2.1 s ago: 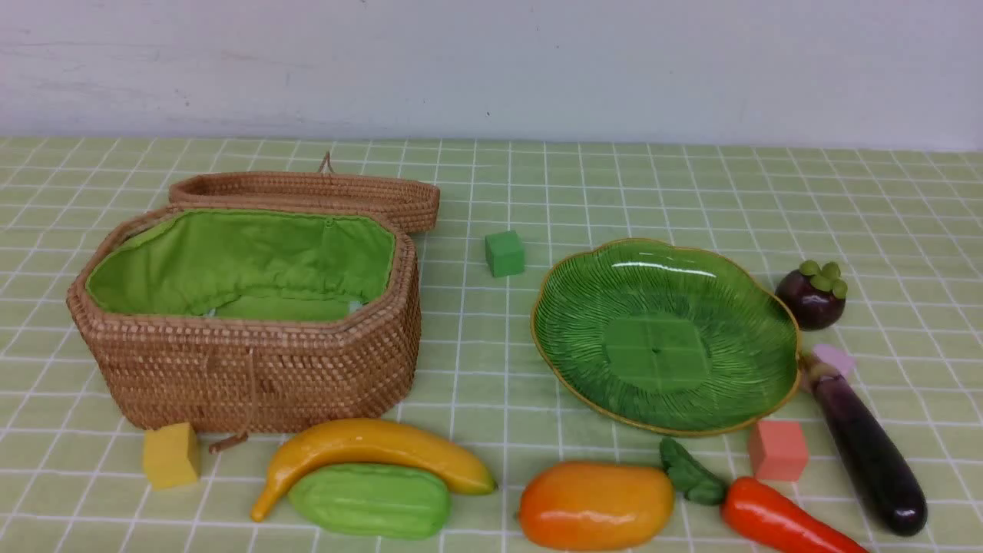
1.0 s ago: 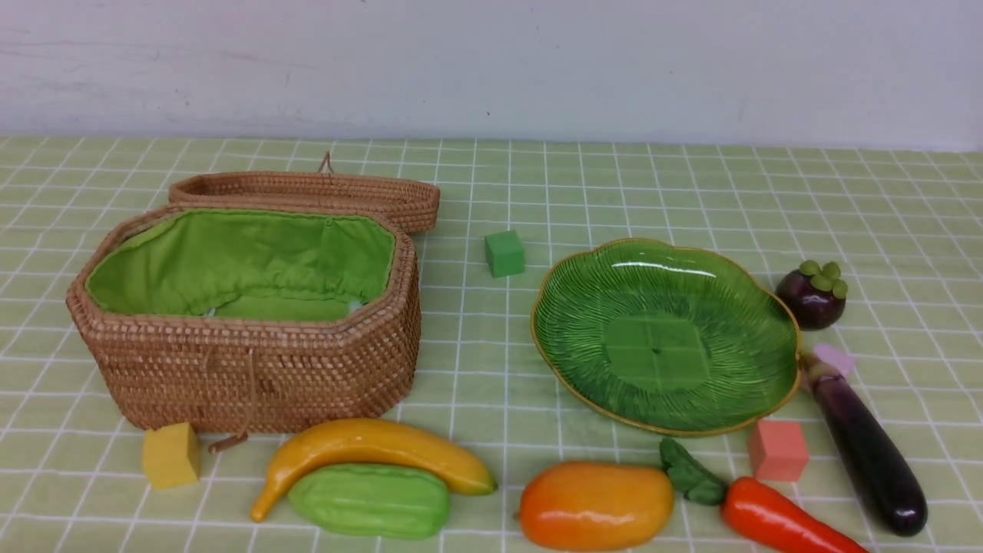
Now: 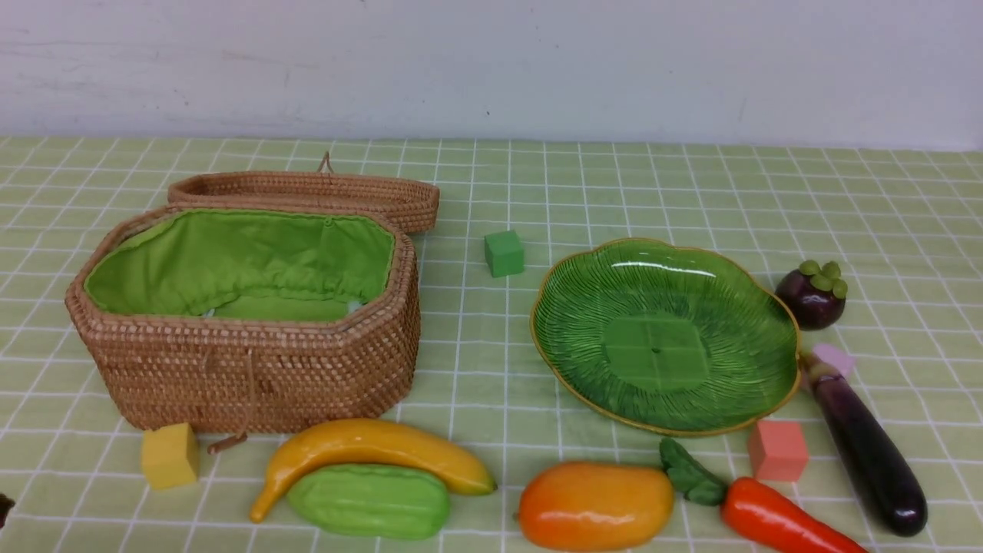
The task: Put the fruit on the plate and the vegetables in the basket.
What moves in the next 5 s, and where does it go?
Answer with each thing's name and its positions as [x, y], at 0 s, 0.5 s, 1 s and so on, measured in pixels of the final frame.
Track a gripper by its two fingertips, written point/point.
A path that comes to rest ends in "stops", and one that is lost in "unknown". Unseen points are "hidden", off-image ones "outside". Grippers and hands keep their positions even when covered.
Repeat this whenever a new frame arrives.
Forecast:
green gourd: [370, 501] [370, 501] [370, 501] [370, 501] [370, 501] [365, 514] [322, 446] [270, 359] [218, 272] [166, 249] [178, 247]
robot's left gripper: outside [58, 448]/[58, 448] [268, 470]/[268, 470] [365, 505]/[374, 537] [392, 478]/outside [401, 479]/[394, 551] [388, 509]/outside [379, 541]/outside [254, 232]/[278, 303] [196, 232]/[206, 286] [200, 213]/[221, 277]

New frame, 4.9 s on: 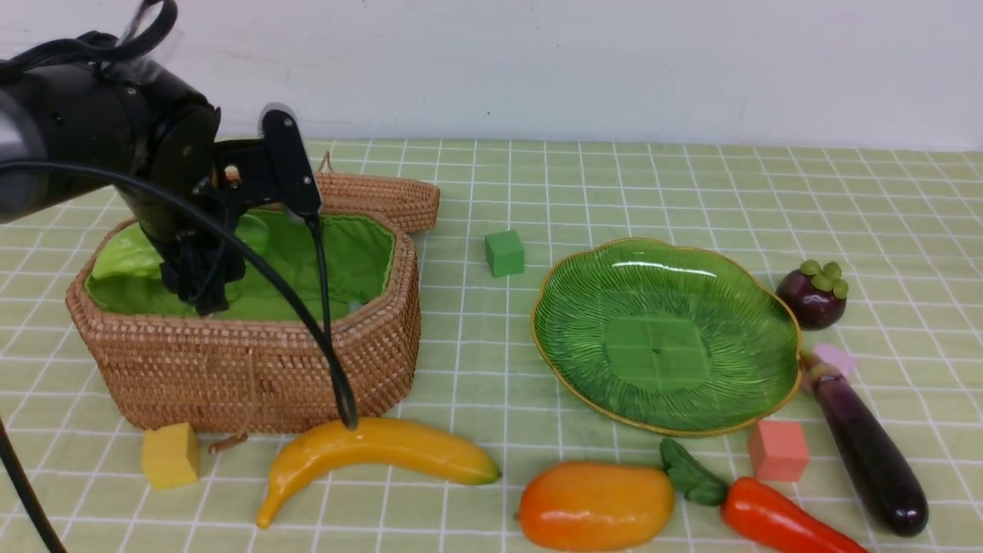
yellow banana: [376, 453] [376, 453] [376, 453] [376, 453] [376, 453] [369, 469] [376, 478] [458, 462] [561, 358] [634, 296] [653, 299]
robot's left gripper: [205, 221]/[219, 277] [195, 174]/[243, 237] [491, 439]/[491, 445] [486, 425]/[468, 502] [466, 430]/[452, 495] [451, 457]/[442, 495] [470, 456]/[461, 501] [534, 408]/[547, 459] [641, 296]/[660, 344] [694, 232]/[710, 267] [725, 240]/[737, 274]

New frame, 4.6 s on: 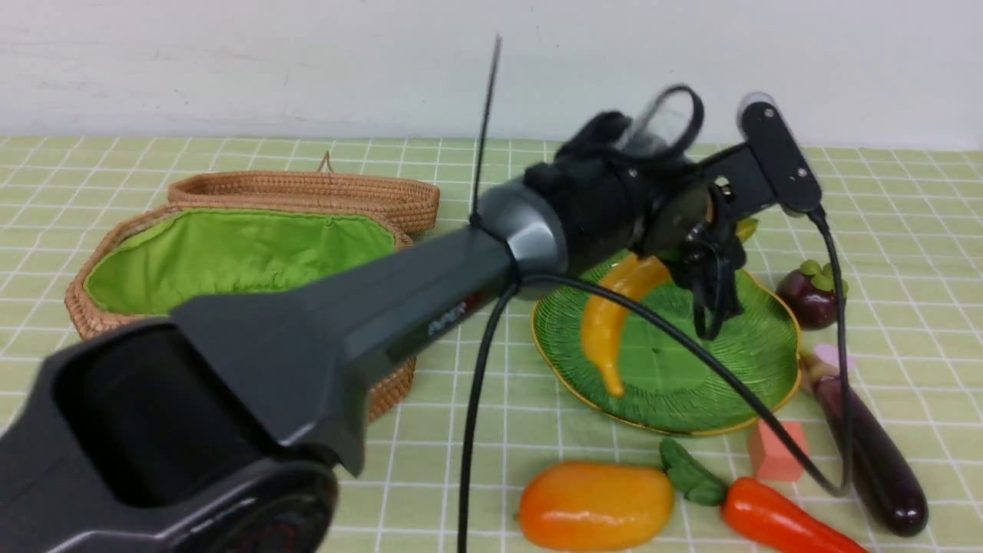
yellow banana: [648, 284] [654, 303] [659, 321] [665, 339] stops
purple eggplant: [868, 445] [868, 445] [868, 445] [868, 445] [868, 445] [868, 445] [868, 445] [867, 445] [866, 445] [885, 428] [934, 383]
robot's left gripper: [708, 228]/[724, 262] [719, 239]/[731, 273] [704, 221]/[732, 291] [674, 272]/[713, 314] [544, 216]/[544, 216] [286, 485]/[286, 485] [303, 476]/[303, 476] [299, 483]/[299, 483] [295, 474]/[295, 474] [293, 459]/[293, 459] [296, 457]/[296, 457]
robot's right gripper: outside outside outside outside [938, 529]/[941, 526] [897, 454]/[903, 452] [880, 424]/[899, 417] [887, 431]/[957, 418] [828, 471]/[889, 461] [848, 481]/[892, 471] [914, 395]/[970, 387]

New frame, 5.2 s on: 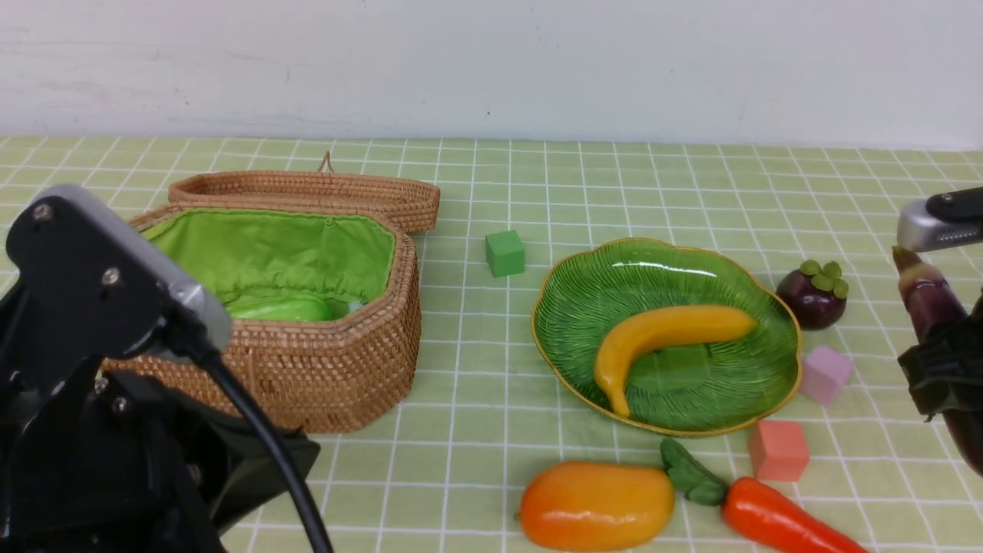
purple eggplant: [954, 366] [954, 367] [954, 369] [954, 370] [940, 362] [767, 292] [467, 214] [303, 219] [292, 266] [286, 295] hidden
robot's left gripper: [298, 456]/[298, 456] [301, 454]/[301, 454] [321, 420]/[322, 421] [367, 321]/[368, 322] [368, 316]/[370, 318] [130, 284]/[133, 285] outside outside outside outside outside
robot's right gripper: [918, 396]/[973, 388] [917, 400]/[973, 392] [917, 400]/[973, 392] [918, 402]/[974, 394] [913, 402]/[968, 395] [734, 312]/[780, 299] [407, 251]/[452, 227] [269, 240]/[310, 213] [261, 234]/[297, 201] [281, 258]/[335, 200] [461, 180]/[462, 180]

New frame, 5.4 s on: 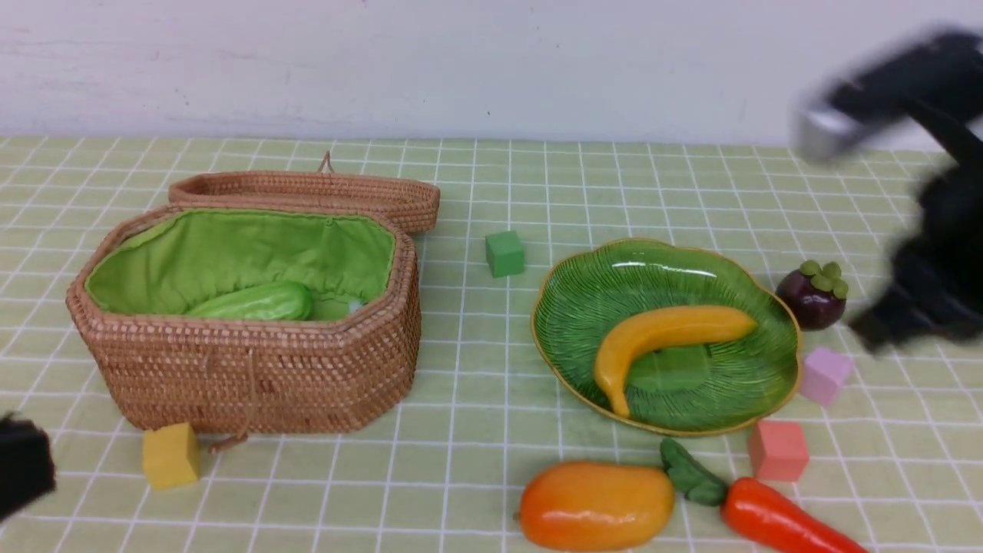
orange carrot with green leaves: [766, 512] [766, 512] [766, 512] [767, 518] [771, 530] [819, 502] [802, 390] [557, 281] [260, 178] [237, 183] [264, 309]
robot's left gripper: [32, 452]/[34, 454] [118, 551]/outside outside outside outside [116, 540]/[120, 550] [88, 480]/[94, 491] outside outside stops
robot's right gripper: [888, 329]/[890, 328] [844, 508]/[886, 474] outside/[827, 508] outside/[816, 542] outside outside [817, 475]/[849, 458] [567, 307]/[598, 283] [282, 235]/[314, 210] [261, 228]/[287, 199] [290, 240]/[343, 185]

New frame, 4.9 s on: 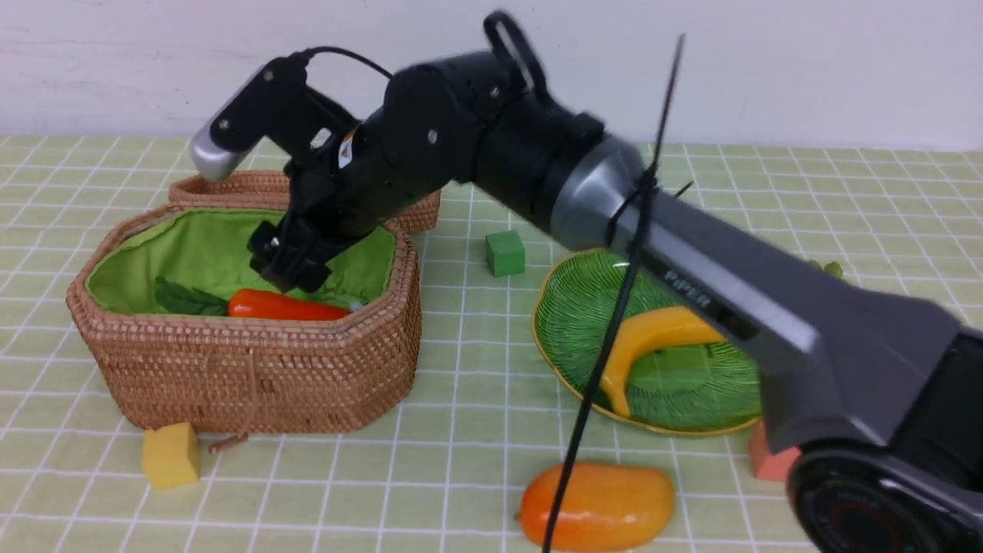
dark purple mangosteen: [811, 296] [811, 296] [811, 296] [811, 296] [820, 300] [819, 300] [780, 318] [742, 337] [719, 349] hidden hidden
robot's left gripper: outside outside [72, 460]/[78, 469] [92, 522]/[98, 535] [94, 547]/outside [93, 550]/outside [93, 549]/outside [95, 539]/outside [94, 542]/outside [93, 549]/outside [93, 551]/outside
robot's right gripper: [266, 257]/[318, 195] [634, 58]/[637, 56] [889, 252]/[929, 259] [803, 257]/[869, 282] [791, 275]/[850, 297] [786, 286]/[843, 307] [794, 290]/[851, 306] [766, 256]/[830, 264] [674, 335]/[738, 329] [688, 320]/[754, 313] [642, 489]/[646, 436]

